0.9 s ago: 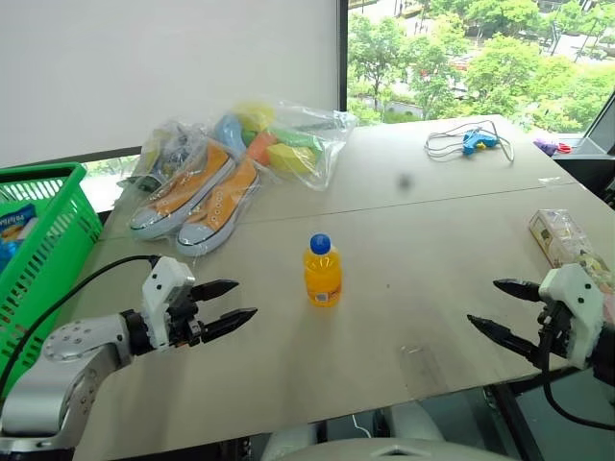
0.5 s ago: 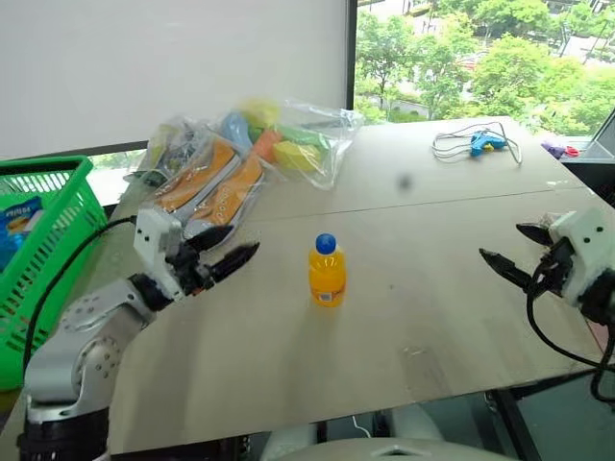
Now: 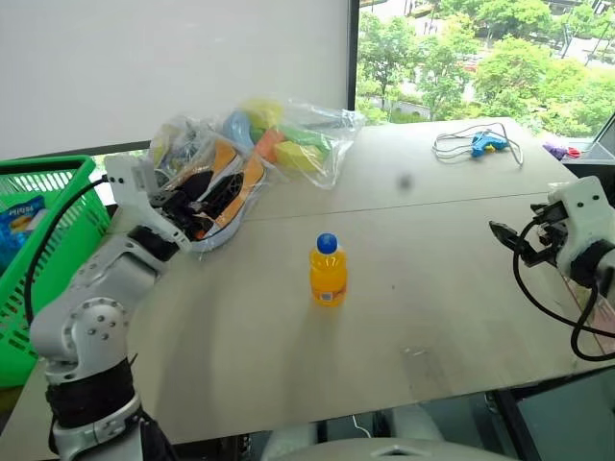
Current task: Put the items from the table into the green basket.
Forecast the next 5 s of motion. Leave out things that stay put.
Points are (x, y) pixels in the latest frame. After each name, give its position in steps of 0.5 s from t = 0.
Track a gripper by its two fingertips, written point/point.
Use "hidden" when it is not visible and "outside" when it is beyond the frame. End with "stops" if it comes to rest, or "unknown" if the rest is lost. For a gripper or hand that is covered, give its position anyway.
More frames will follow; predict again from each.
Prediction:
orange juice bottle: (328, 272) (319, 274) (315, 275) (319, 274) (322, 273) (321, 273) (317, 275) (312, 276) (310, 277) (321, 275) (337, 273)
long pink tissue pack: (591, 275) (575, 265) (570, 263) (586, 263) (597, 265) (564, 240) (395, 134) (345, 118) (264, 79) (155, 93) (80, 160)
left gripper: (213, 171)/(243, 173) (309, 201)/(318, 244) (310, 215)/(318, 257) (319, 221)/(326, 268) (322, 223)/(331, 273) (328, 205)/(341, 245) (361, 154)/(376, 166) (367, 135)/(381, 137) (284, 92)/(294, 91) outside outside
right gripper: (530, 206)/(489, 223) (607, 261)/(576, 277) (609, 273)/(574, 288) (613, 280)/(581, 296) (613, 290)/(598, 305) outside (394, 197)/(374, 209) (385, 204)/(365, 217) (393, 179)/(375, 207) (385, 169)/(371, 206) (371, 157)/(362, 202)

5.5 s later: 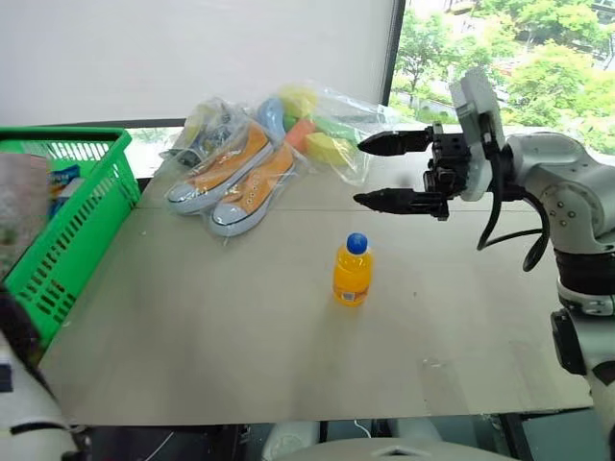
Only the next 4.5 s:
orange juice bottle: (353, 271) (327, 272) (316, 277) (277, 218) (231, 144) (105, 152) (26, 206) hidden hidden hidden
long pink tissue pack: (5, 226) (7, 256) hidden hidden hidden hidden (24, 235) hidden hidden hidden
left gripper: outside (232, 218)/(254, 248) (308, 260)/(321, 298) (281, 208)/(299, 236) (240, 142)/(266, 158) (107, 150)/(137, 150) (18, 196)/(46, 194) (13, 191)/(47, 186) (34, 167)/(80, 161) (56, 142)/(112, 135)
right gripper: (357, 146)/(353, 198) (400, 165)/(389, 212) (440, 225)/(428, 272) (414, 191)/(400, 240) (373, 132)/(354, 182) (341, 124)/(327, 178) (321, 122)/(312, 180) (328, 121)/(318, 176) (347, 118)/(332, 168) (365, 116)/(347, 160)

